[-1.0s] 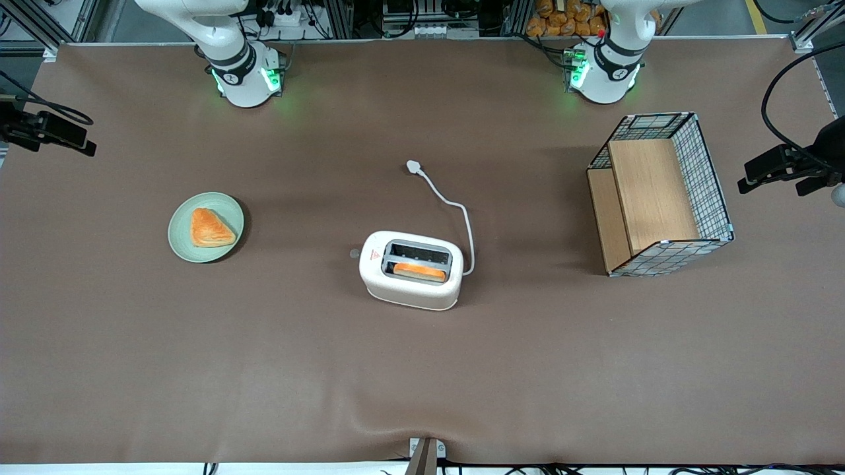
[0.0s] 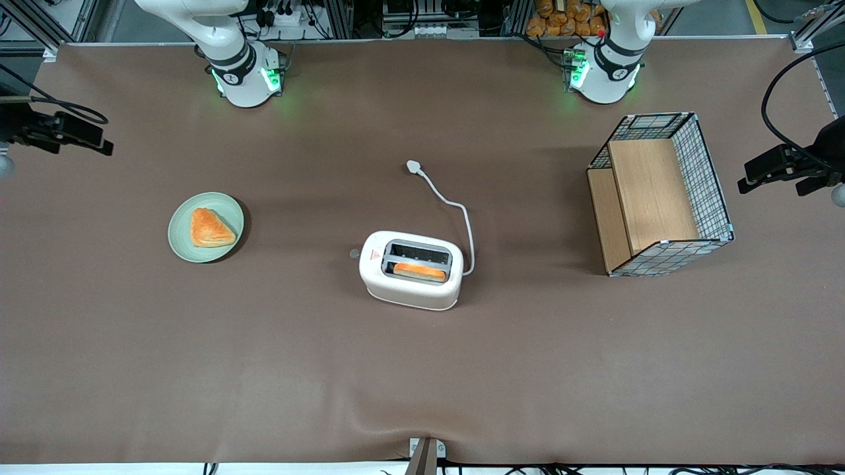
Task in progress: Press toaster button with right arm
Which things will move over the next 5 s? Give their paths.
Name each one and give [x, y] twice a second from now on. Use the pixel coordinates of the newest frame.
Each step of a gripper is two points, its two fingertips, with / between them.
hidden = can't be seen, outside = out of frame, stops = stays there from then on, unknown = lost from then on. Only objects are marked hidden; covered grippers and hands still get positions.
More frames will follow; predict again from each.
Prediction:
gripper: [64, 149]/[112, 151] [128, 185]/[170, 183] [180, 221]/[216, 220] [226, 231]/[259, 229] [287, 220]/[305, 217] [314, 229]/[314, 229] [331, 247]/[331, 246] [347, 249]/[348, 249] [357, 251]/[357, 251] stops

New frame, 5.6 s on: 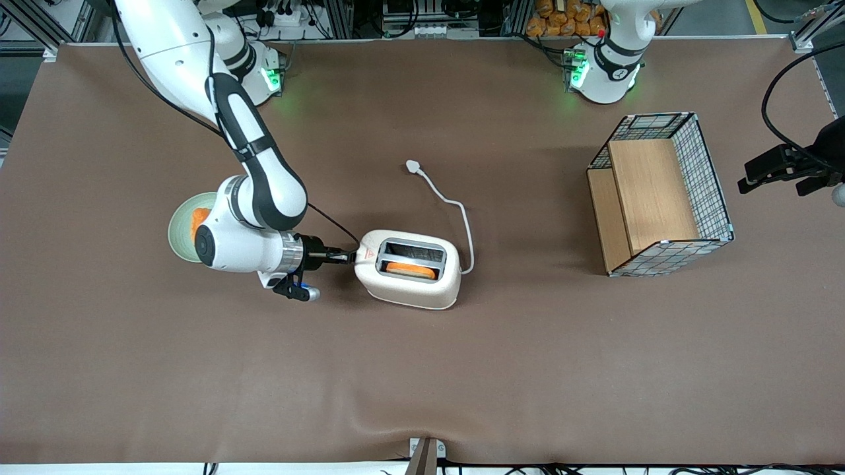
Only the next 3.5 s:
gripper: [357, 256]/[357, 256] [358, 257]/[358, 257] [319, 254]/[328, 255] [224, 250]/[258, 250] [145, 224]/[185, 224] [111, 183]/[158, 183] [83, 183]/[131, 184] [79, 183]/[127, 184]

